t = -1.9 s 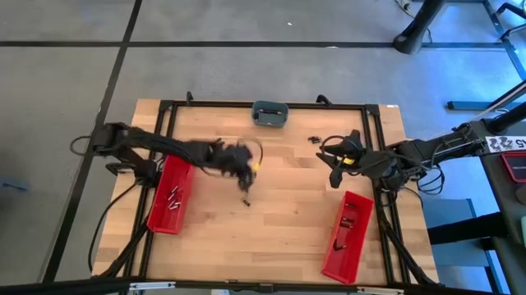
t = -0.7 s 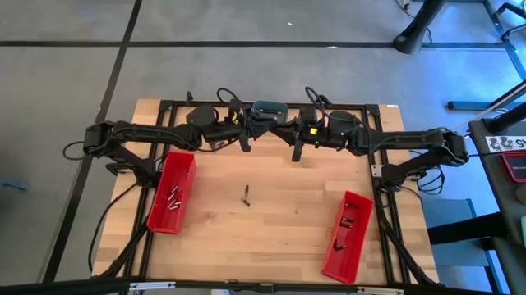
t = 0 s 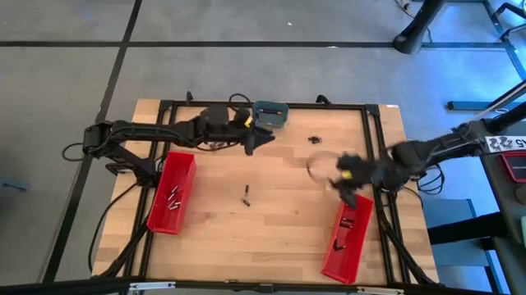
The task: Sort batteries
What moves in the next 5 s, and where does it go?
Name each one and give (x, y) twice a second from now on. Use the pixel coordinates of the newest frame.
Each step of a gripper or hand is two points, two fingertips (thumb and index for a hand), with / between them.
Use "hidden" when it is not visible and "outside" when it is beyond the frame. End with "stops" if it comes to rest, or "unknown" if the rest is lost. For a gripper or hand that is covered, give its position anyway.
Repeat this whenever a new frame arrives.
black and copper battery: (331, 184) (347, 218) hidden hidden hidden (348, 217) stops
black and copper battery: (247, 190) (247, 190) (247, 190) (247, 190) (247, 190) (247, 190) hidden hidden hidden (276, 175) (275, 178)
robot's left gripper: (272, 133)/(275, 138) (267, 171)/(268, 176) (266, 186)/(266, 191) (267, 178)/(267, 183) (265, 176)/(265, 181) (243, 177)/(242, 184) (247, 188)/(241, 195) (247, 188)/(244, 191) (261, 183)/(261, 183) (275, 174)/(275, 175) (275, 178)/(275, 179)
robot's right gripper: (331, 186)/(331, 185) (361, 225)/(361, 224) (354, 214)/(355, 213) (350, 217)/(351, 216) (352, 219)/(355, 214) (332, 198)/(337, 192) (305, 175)/(310, 170) (305, 175)/(310, 170) (292, 198)/(296, 193) (283, 178)/(286, 171) (274, 179)/(277, 171)

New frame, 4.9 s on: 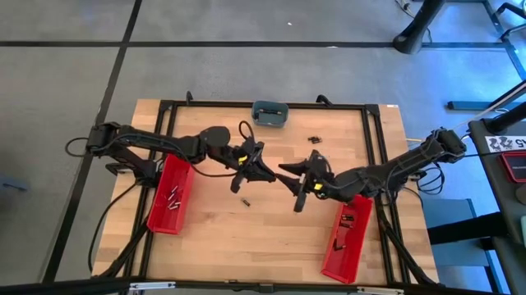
black and copper battery: (275, 178) (275, 179) (275, 178) (275, 176) (275, 176) (284, 177) (298, 179) hidden hidden hidden hidden
robot's left gripper: (275, 178)/(275, 179) (275, 178)/(274, 179) (275, 177)/(275, 178) (276, 177)/(275, 178) (276, 177)/(275, 178) (276, 175)/(275, 179) (263, 185)/(261, 193) (264, 182)/(263, 190) (261, 183)/(260, 192) (227, 194)/(223, 203) (242, 198)/(239, 205)
robot's right gripper: (275, 174)/(279, 166) (274, 181)/(275, 178) (274, 181)/(276, 174) (274, 172)/(275, 169) (273, 176)/(275, 171) (277, 172)/(277, 171) (322, 207)/(323, 206) (344, 217)/(344, 216) (347, 213)/(350, 209) (345, 208)/(348, 204) (328, 181)/(331, 177)

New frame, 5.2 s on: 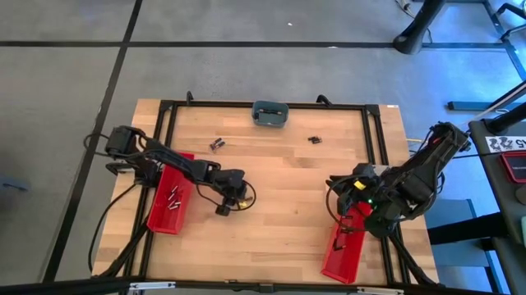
black and copper battery: hidden hidden hidden hidden hidden (336, 205) (336, 205) (336, 205) (330, 209) (323, 216) (320, 220)
robot's left gripper: (242, 200)/(240, 204) (247, 199)/(246, 205) (249, 195)/(250, 202) (252, 192)/(253, 193) (254, 192)/(254, 192) (253, 188)/(253, 188) stops
robot's right gripper: (326, 182)/(330, 178) (318, 185)/(322, 182) (316, 187)/(320, 183) (313, 188)/(317, 185) (280, 208)/(285, 196) (290, 198)/(295, 189) (325, 199)/(331, 191) (338, 200)/(339, 199) (330, 205)/(330, 204) (322, 215)/(325, 210) (314, 221)/(319, 215)

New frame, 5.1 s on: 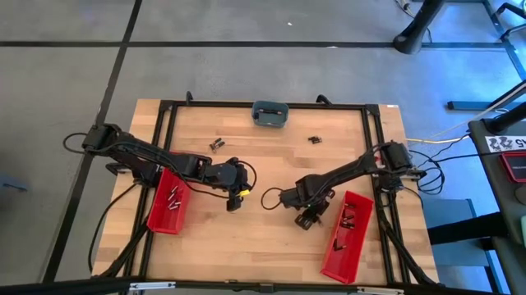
black and copper battery: (319, 221) (320, 222) (317, 230) hidden (340, 251) (344, 256) stops
robot's left gripper: (251, 188)/(251, 188) (251, 188)/(251, 188) (250, 189)/(251, 189) (251, 188)/(251, 189) (251, 188)/(251, 188) (251, 188)/(251, 188) (253, 184)/(253, 184) (254, 167)/(254, 167) (254, 157)/(254, 157) (253, 152)/(253, 152) (253, 152)/(253, 152)
robot's right gripper: (316, 222)/(320, 217) (318, 223)/(321, 220) (317, 230)/(317, 230) (347, 226)/(348, 226) (345, 235)/(346, 234) (347, 242)/(352, 239) (337, 180)/(342, 178) (322, 148)/(325, 142) (317, 151)/(316, 142) (318, 148)/(318, 140) (322, 152)/(321, 144)

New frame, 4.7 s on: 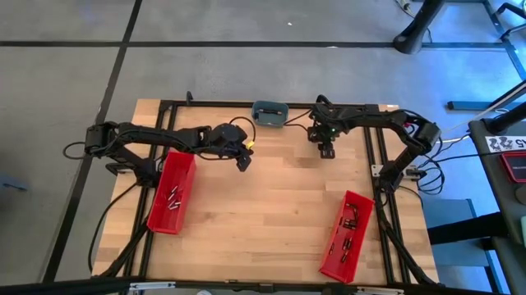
black and copper battery: (344, 256) (344, 256) (344, 256) (344, 256) (344, 256) (344, 256) (344, 256) (340, 255) (333, 251) (329, 249) (328, 248)
robot's left gripper: (253, 152)/(253, 152) (253, 152)/(253, 152) (253, 152)/(253, 152) (253, 152)/(253, 152) (254, 160)/(254, 160) (254, 168)/(254, 168) (254, 168)/(254, 168) (254, 168)/(254, 168) (255, 168)/(255, 168) (256, 163)/(256, 163) (257, 150)/(257, 150)
robot's right gripper: (318, 149)/(318, 141) (323, 152)/(323, 144) (322, 152)/(321, 150) (328, 162)/(328, 162) (354, 212)/(354, 212) (352, 213)/(353, 213) (348, 213)/(349, 212) (347, 217)/(350, 215) (346, 214)/(352, 211) (345, 157)/(351, 153) (315, 124)/(319, 119)

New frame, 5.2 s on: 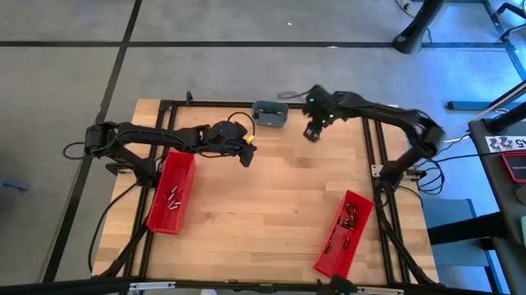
gloved hand: (318, 280)/(334, 275) (314, 287)/(324, 279) (316, 286)/(327, 277) (319, 287)/(330, 279) (320, 286)/(332, 279) outside outside outside outside outside outside
robot's left gripper: (256, 149)/(256, 149) (256, 148)/(256, 148) (256, 149)/(256, 149) (256, 154)/(257, 154) (257, 155)/(257, 155) (257, 154)/(257, 155) (257, 155)/(257, 155) (255, 157)/(255, 157) (249, 159)/(249, 159) stops
robot's right gripper: (309, 128)/(312, 123) (319, 146)/(319, 139) (320, 142)/(320, 136) (323, 147)/(323, 141) (325, 146)/(325, 140) (315, 151)/(314, 145) (315, 158)/(315, 157) (318, 159)/(318, 159) (351, 207)/(351, 207) (347, 217)/(348, 217) (345, 215)/(350, 213)

